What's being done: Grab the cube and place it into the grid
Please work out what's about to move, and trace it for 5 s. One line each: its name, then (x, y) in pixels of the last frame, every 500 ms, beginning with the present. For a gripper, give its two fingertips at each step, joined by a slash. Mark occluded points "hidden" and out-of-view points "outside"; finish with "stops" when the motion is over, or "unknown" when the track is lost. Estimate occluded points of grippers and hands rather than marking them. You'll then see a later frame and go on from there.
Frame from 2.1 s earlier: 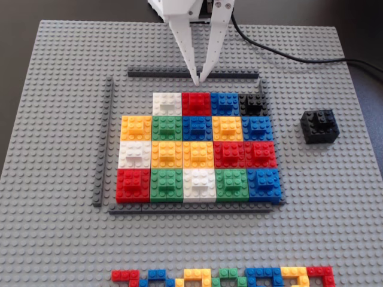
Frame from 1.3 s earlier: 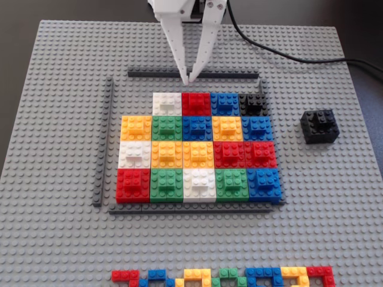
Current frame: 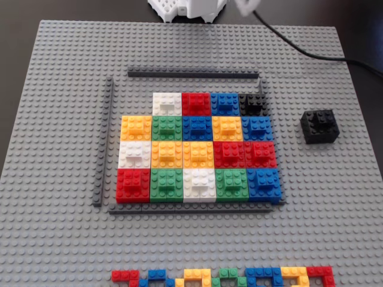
white robot gripper: (244, 16)/(247, 14) (312, 20)/(316, 17) (313, 48)/(335, 44) (315, 77)/(353, 71) (316, 106)/(372, 97) (319, 117)/(376, 109) (317, 120)/(374, 114) (316, 122)/(371, 117) (314, 124)/(366, 121) (313, 125)/(355, 122) (313, 124)/(341, 123)

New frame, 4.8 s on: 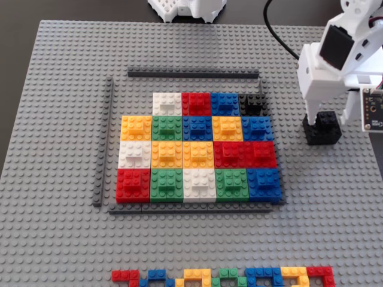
black lego cube: (322, 128) (322, 129) (315, 118) (332, 67) (289, 40) (191, 44) (129, 60) (133, 77) (137, 83) (137, 87) (138, 92)
white robot gripper: (312, 125)/(344, 123) (316, 124)/(337, 123) (310, 113)/(331, 112) (325, 60)/(347, 55) (278, 29)/(302, 24) (180, 30)/(204, 31) (119, 48)/(141, 52) (124, 67)/(144, 70) (128, 75)/(148, 77) (128, 79)/(148, 82) (128, 84)/(148, 87)

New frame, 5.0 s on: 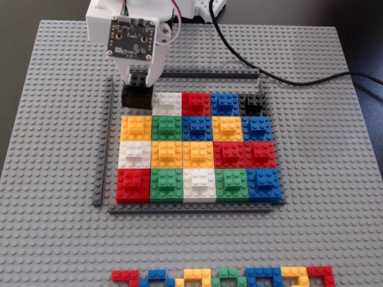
black lego cube: (138, 92) (137, 102) (137, 105) stops
white robot gripper: (128, 84)/(148, 87) (127, 96)/(147, 99) (127, 100)/(147, 102) (124, 103)/(153, 106) (121, 104)/(158, 109) (120, 100)/(158, 107) (124, 66)/(164, 77) (157, 14)/(167, 27) (179, 19)/(184, 23) (191, 35)/(197, 32) (191, 82)/(196, 80)

